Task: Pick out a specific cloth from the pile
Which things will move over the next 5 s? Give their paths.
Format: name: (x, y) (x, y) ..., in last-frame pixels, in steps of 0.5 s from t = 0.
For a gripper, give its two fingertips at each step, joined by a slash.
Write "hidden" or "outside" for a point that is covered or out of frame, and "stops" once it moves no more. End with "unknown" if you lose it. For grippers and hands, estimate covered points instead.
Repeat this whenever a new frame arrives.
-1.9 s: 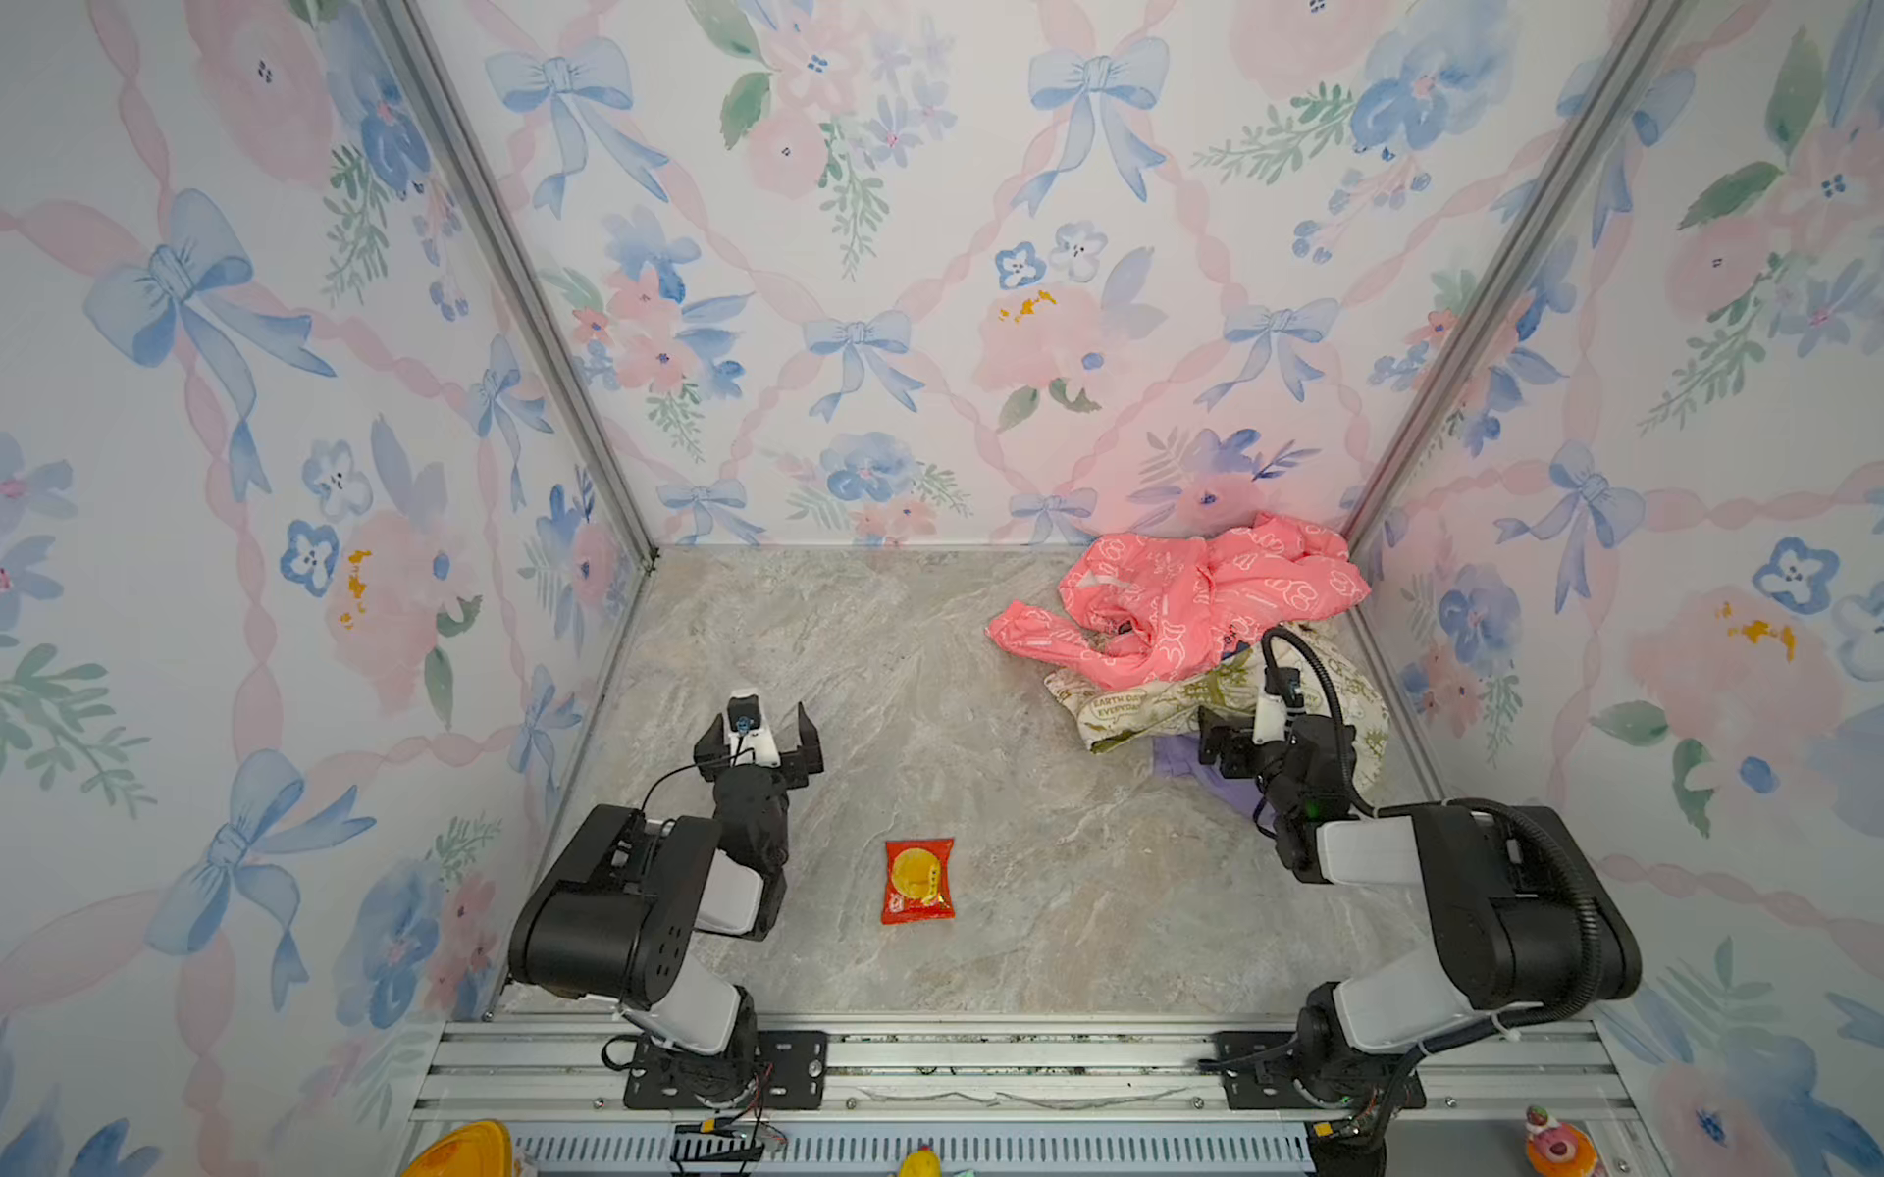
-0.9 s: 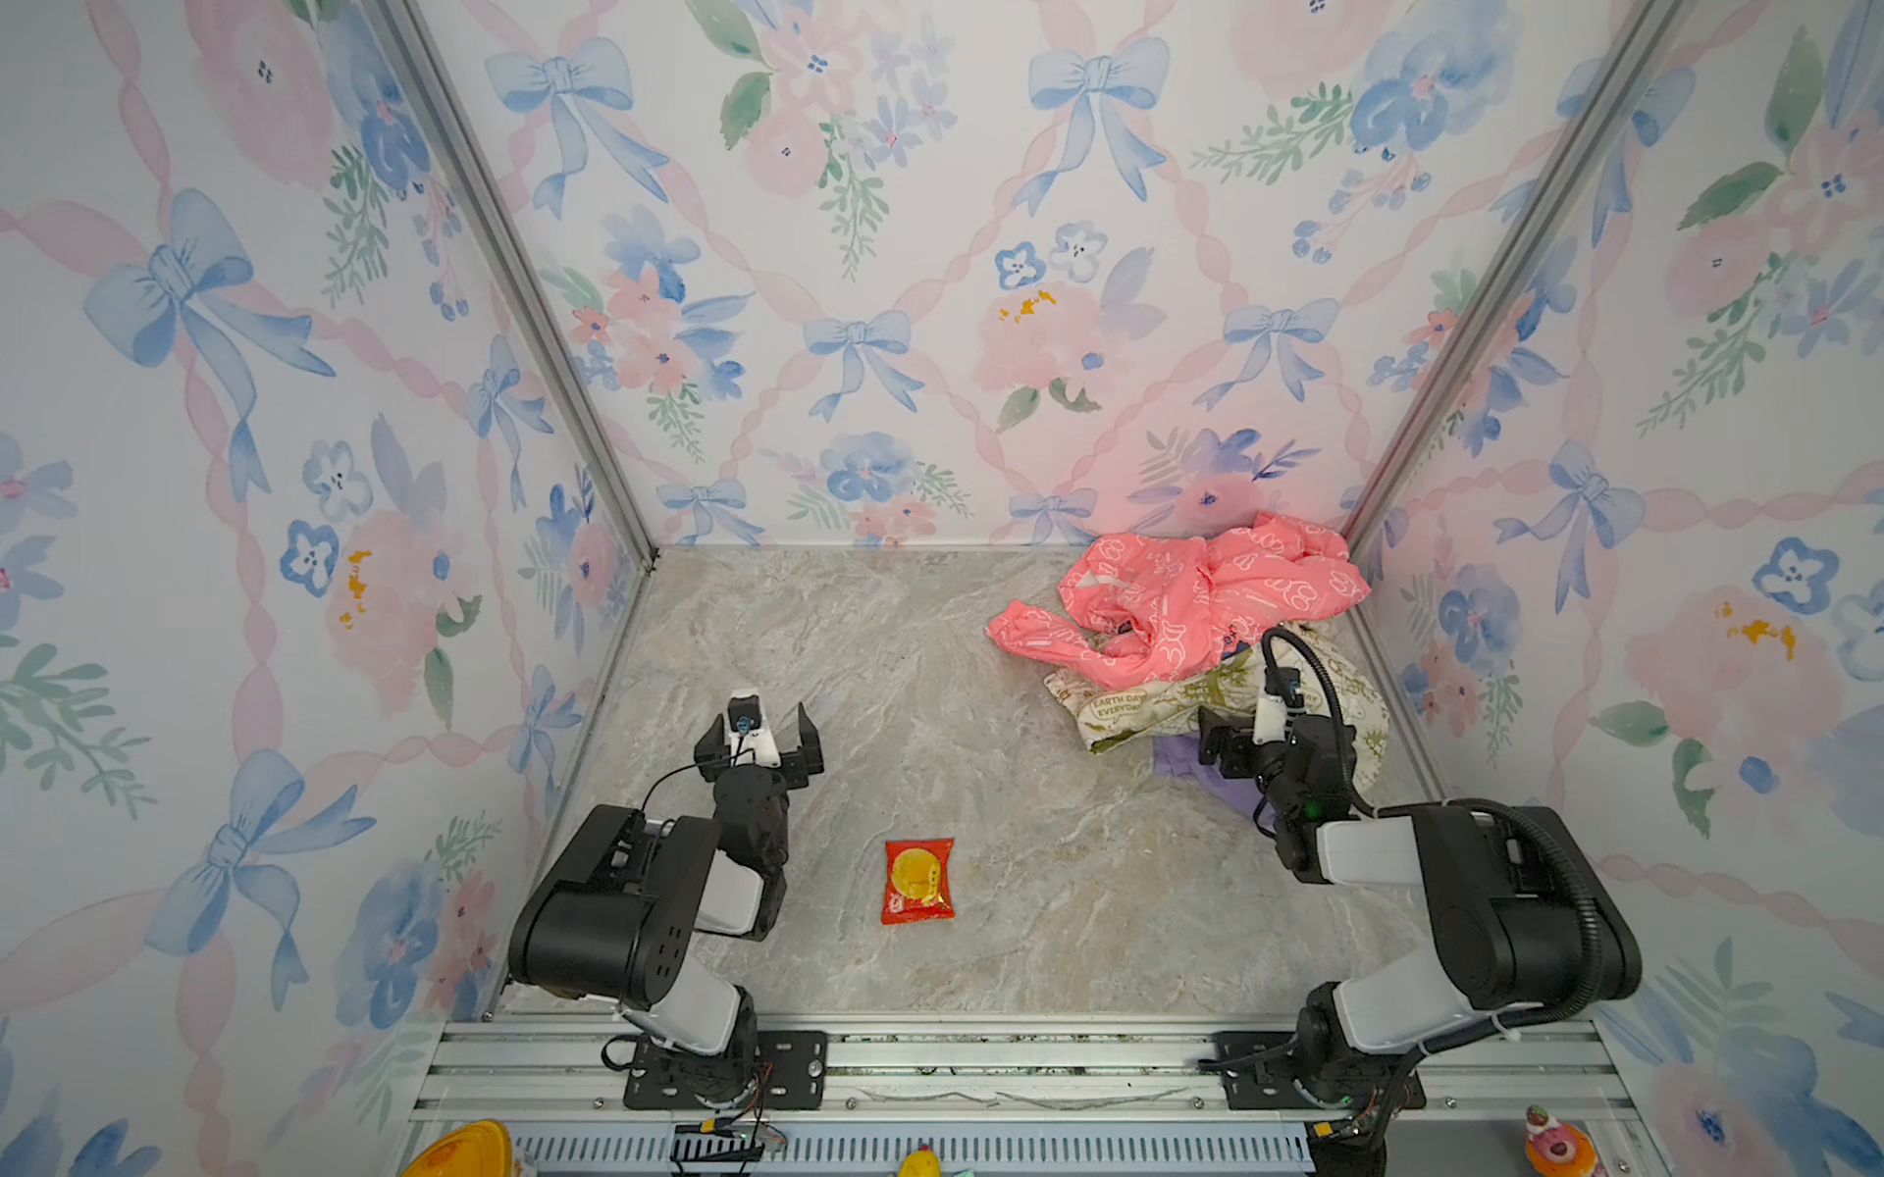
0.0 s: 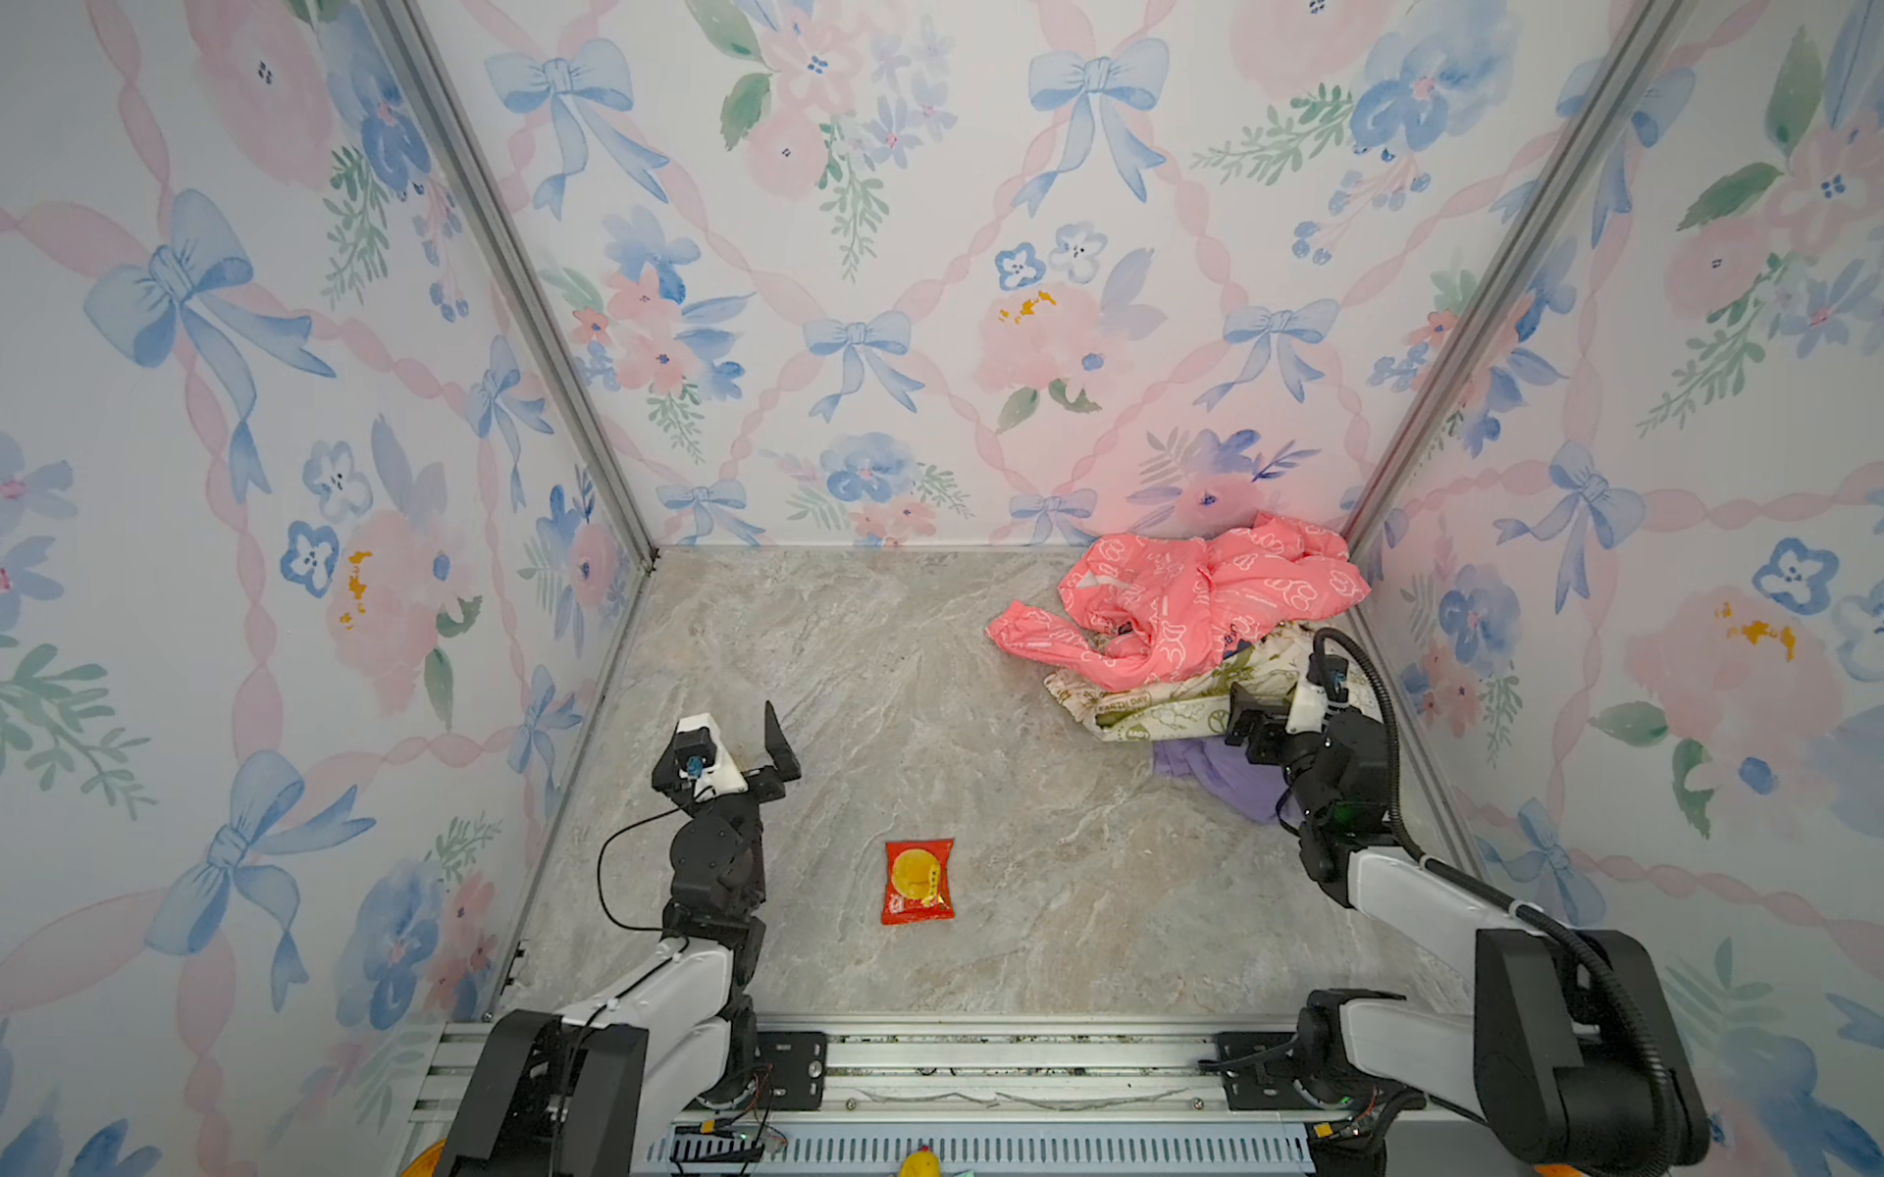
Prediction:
cream and green patterned cloth: (1222, 689) (1230, 724) stops
left gripper: (683, 718)/(768, 700) (689, 718)/(777, 706) (726, 714)/(810, 715) (770, 712)/(849, 727) (795, 712)/(865, 730) (795, 709)/(862, 730) stops
right gripper: (1233, 689)/(1304, 691) (1257, 691)/(1325, 703) (1266, 750)/(1312, 735) (1293, 793)/(1331, 763) (1298, 807)/(1339, 782) (1289, 779)/(1337, 765) (1287, 772)/(1338, 761) (1290, 776)/(1345, 766) (1298, 789)/(1354, 774) (1307, 777)/(1357, 759) (1319, 774)/(1366, 756)

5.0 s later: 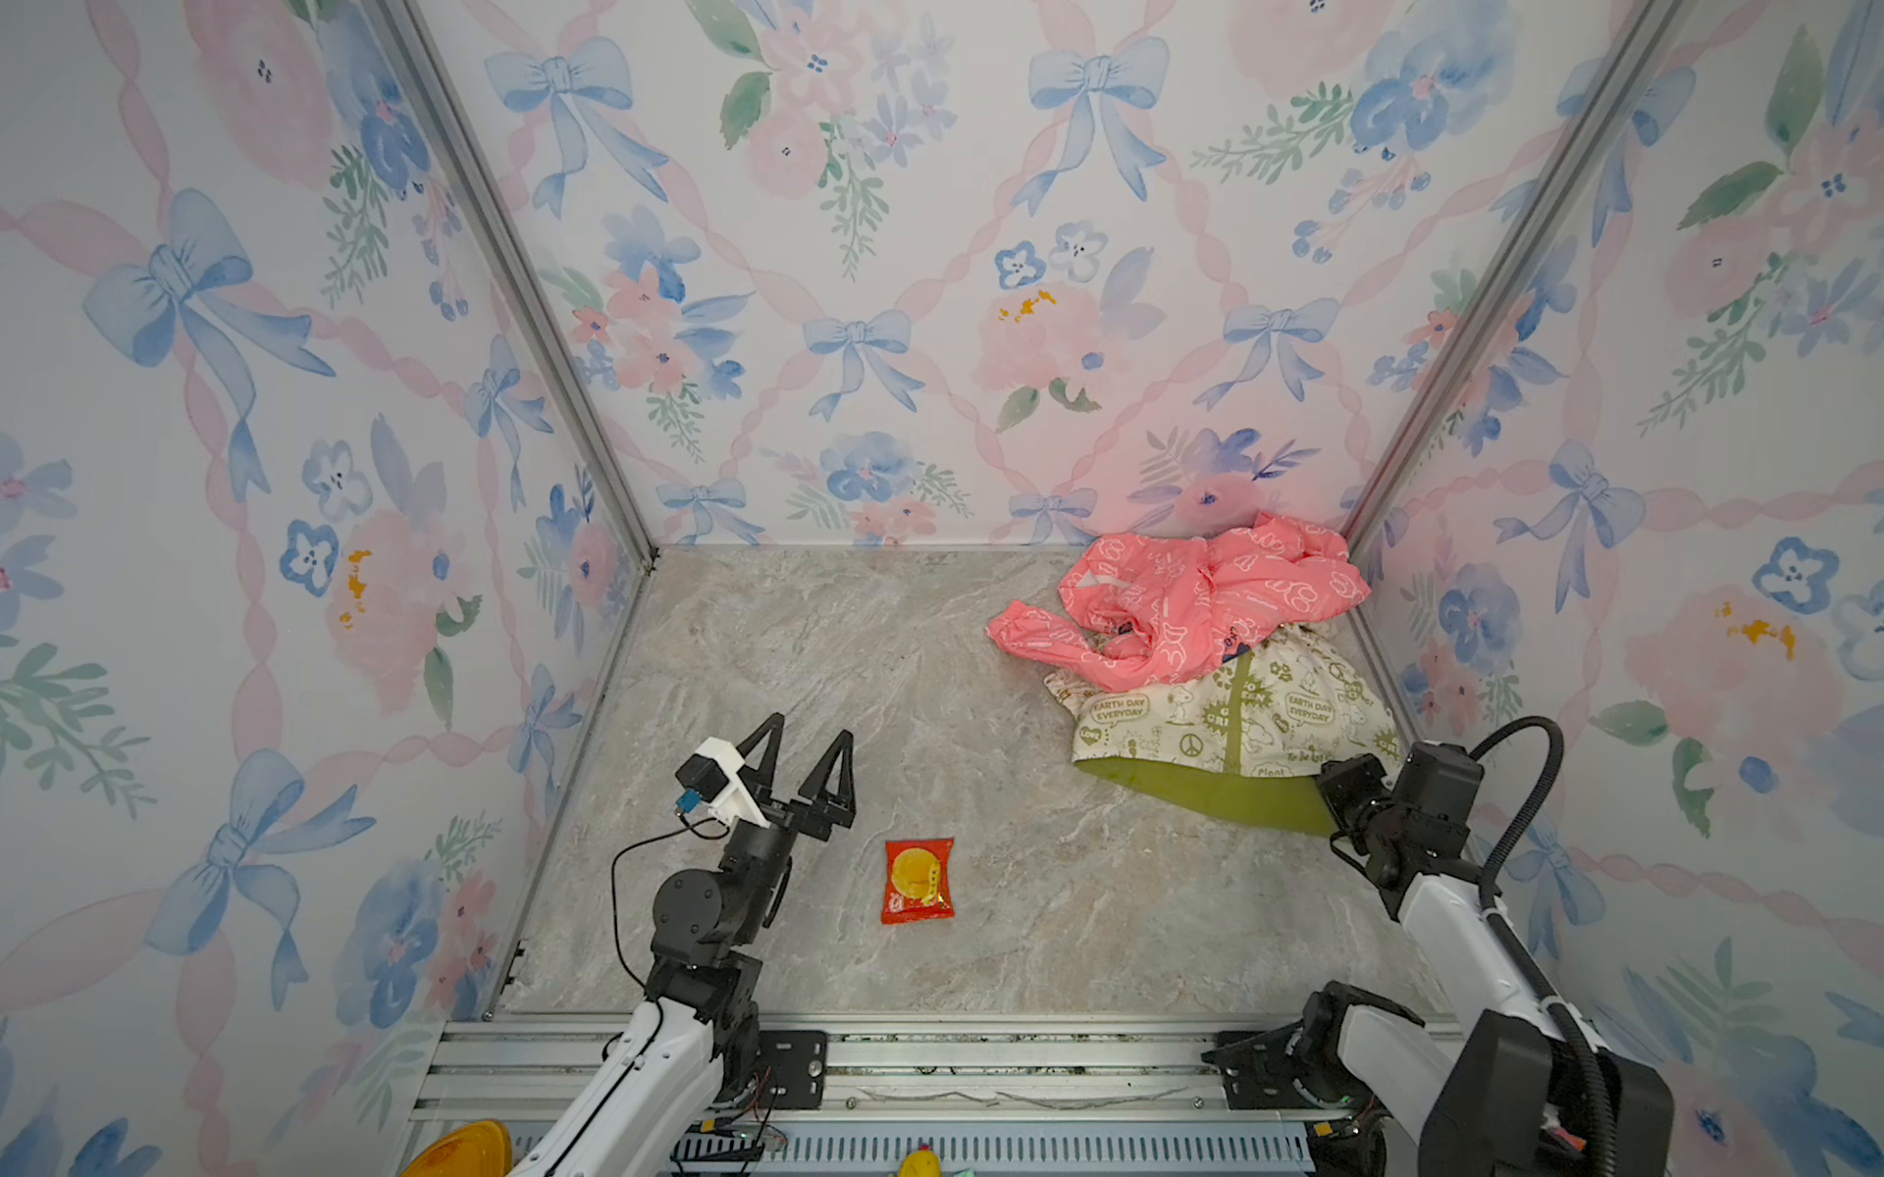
cream and green patterned cloth: (1236, 727) (1241, 731) (1242, 733) (1242, 733) (1242, 733) (1242, 733) (1222, 707) (1203, 686) (1193, 668) stops
right gripper: (1319, 774)/(1366, 756) (1347, 780)/(1395, 763) (1363, 787)/(1410, 771) (1368, 786)/(1413, 774) (1369, 796)/(1410, 784) (1364, 803)/(1392, 793) (1355, 701)/(1372, 693) (1215, 623)/(1226, 606) (1163, 587)/(1172, 554) (1259, 666)/(1283, 621) (1263, 734)/(1295, 696)

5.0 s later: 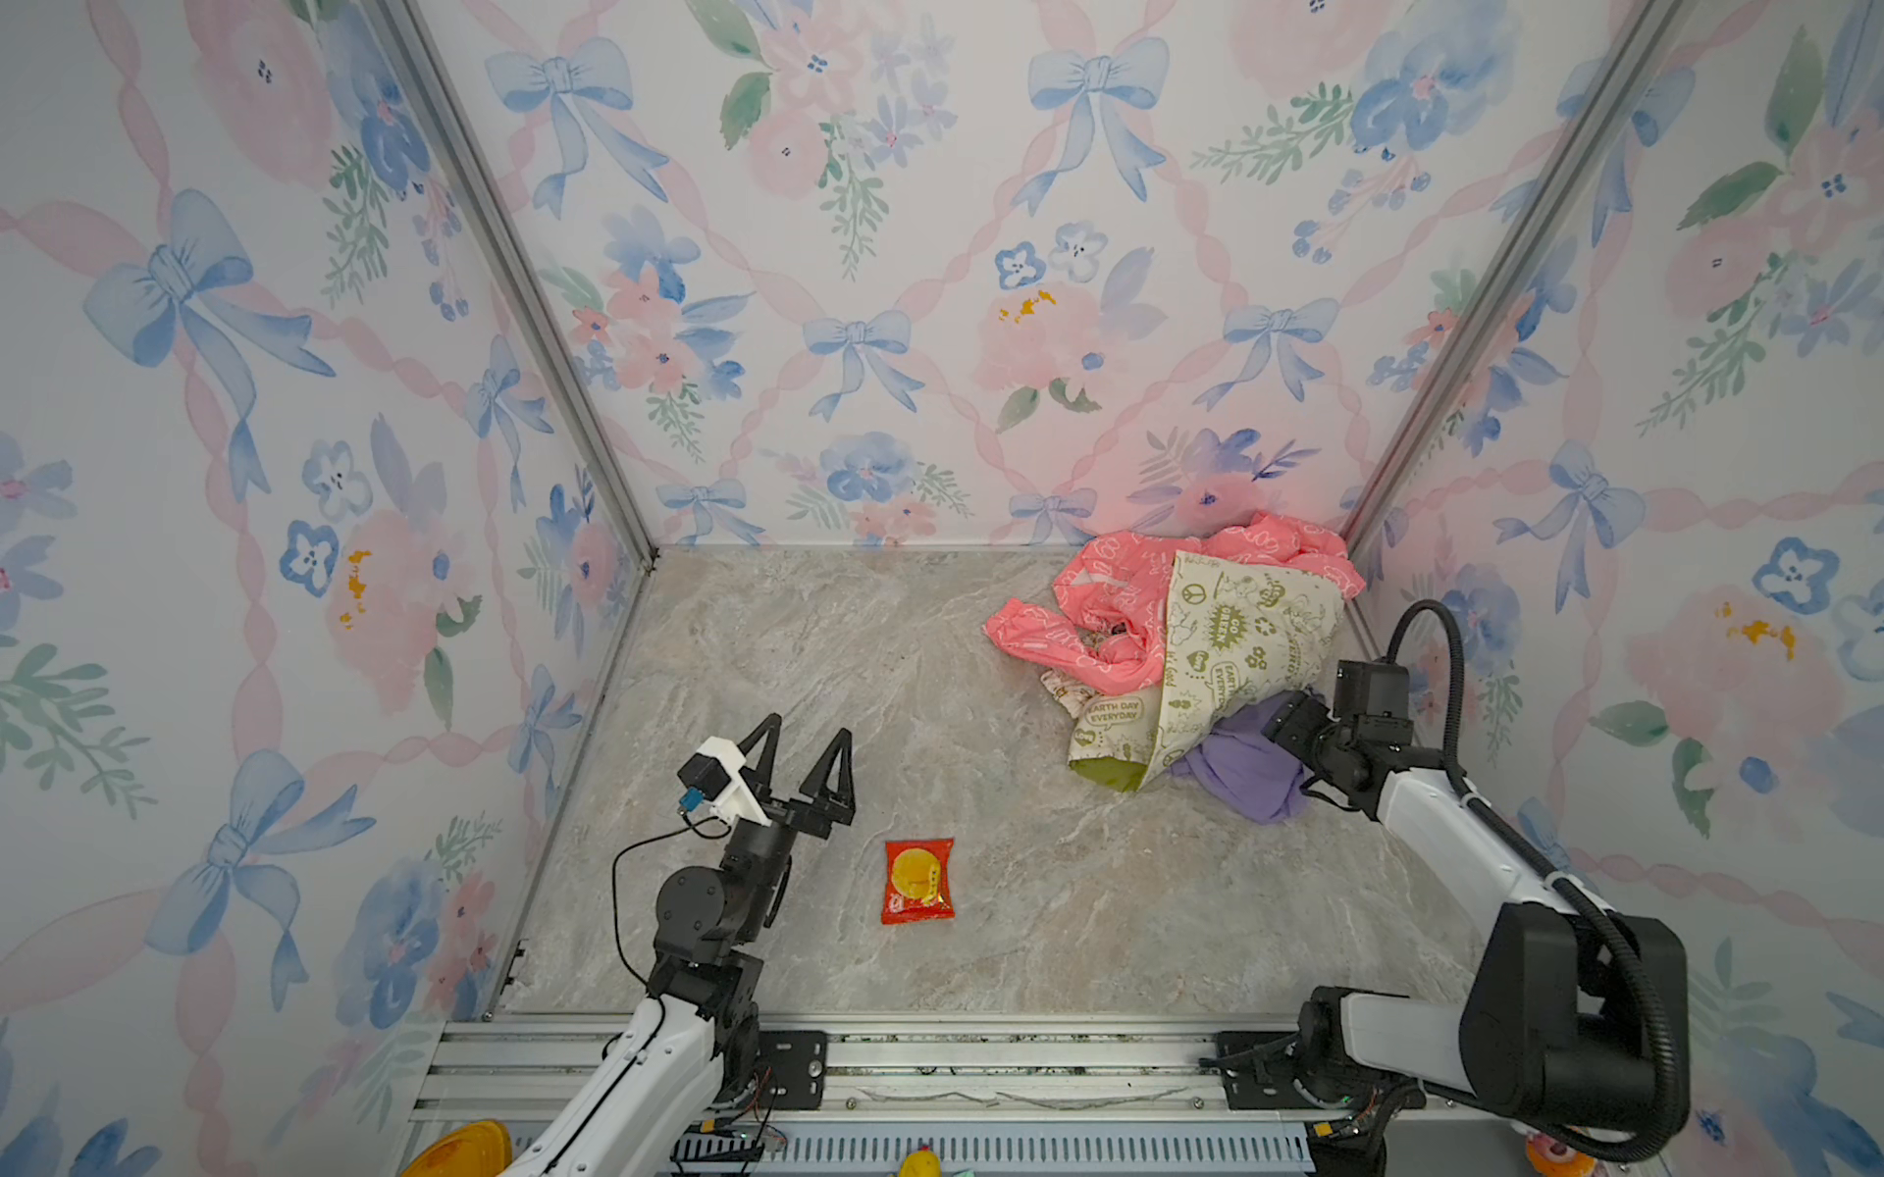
purple cloth: (1245, 750) (1245, 750) (1251, 739) (1294, 707) (1314, 678) (1256, 664) (1167, 700) (1107, 744) (1119, 730) (1116, 730) (1086, 706)
left gripper: (777, 715)/(848, 730) (780, 715)/(851, 730) (780, 715)/(851, 730) (782, 715)/(853, 730) (785, 715)/(854, 730) (793, 715)/(858, 732) (807, 720)/(871, 740) (868, 718)/(930, 747) (1024, 700)/(1066, 736) (1063, 706)/(1080, 727) (1041, 650)/(1050, 667)
right gripper: (1263, 733)/(1295, 694) (1263, 750)/(1289, 721) (1281, 721)/(1298, 703) (1321, 661)/(1339, 643) (1335, 615)/(1355, 594) (1245, 607)/(1261, 577) (1097, 639)/(1105, 611) (1045, 668)/(1074, 650) (1157, 671)/(1198, 668) (1172, 680)/(1222, 680) (1184, 682)/(1242, 690)

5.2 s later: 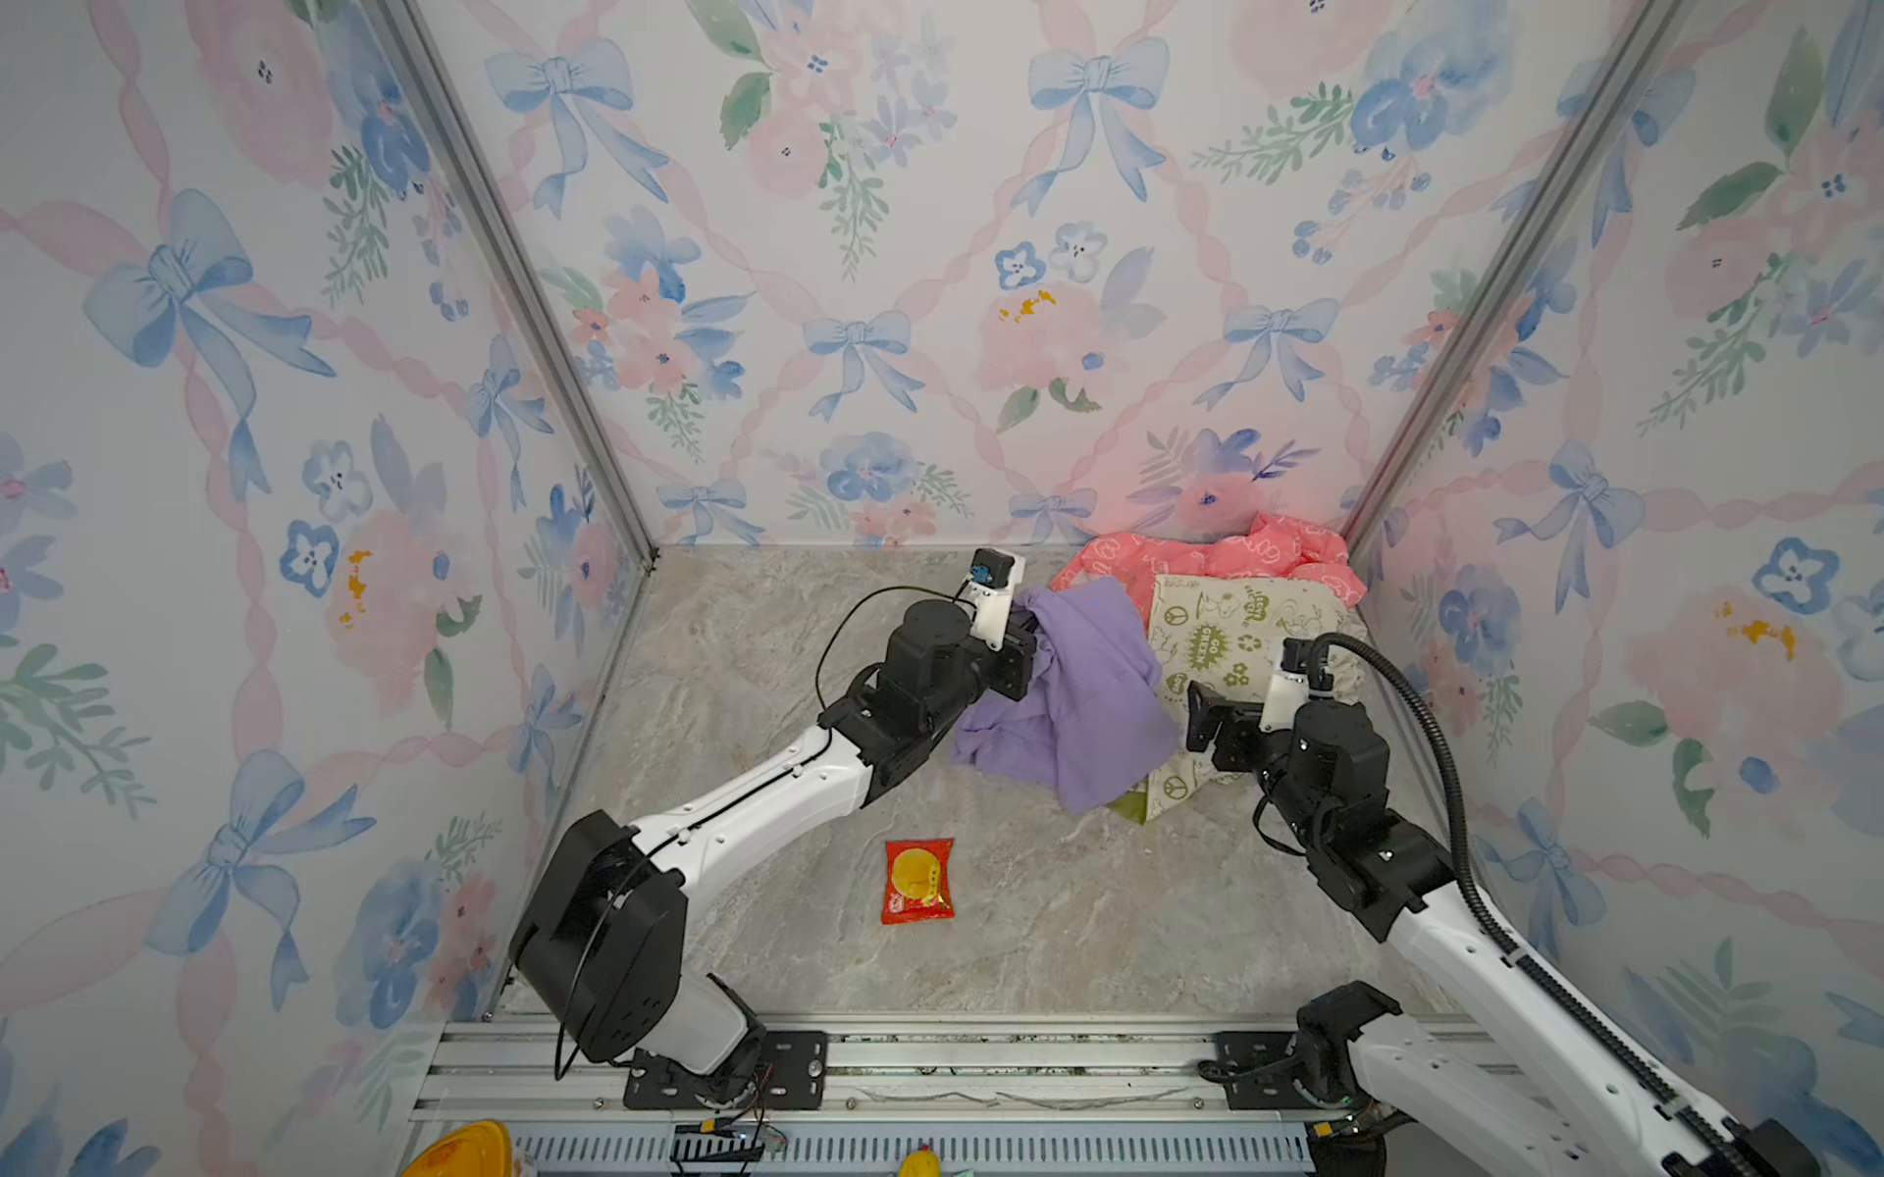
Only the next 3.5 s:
purple cloth: (1071, 694) (916, 609) (830, 636) (812, 678) (804, 700) stops
left gripper: (1030, 624)/(1036, 639) (894, 537)/(903, 554) (804, 603)/(813, 618) (758, 702)/(784, 706) (701, 731)/(757, 715) (652, 732)/(733, 704) (672, 737)/(754, 721) (705, 718)/(785, 708)
right gripper: (1189, 683)/(1251, 694) (1187, 681)/(1249, 694) (1163, 689)/(1225, 694) (1142, 702)/(1205, 700) (1144, 701)/(1211, 702) (1190, 709)/(1256, 712) (1229, 724)/(1292, 724) (1213, 711)/(1283, 711)

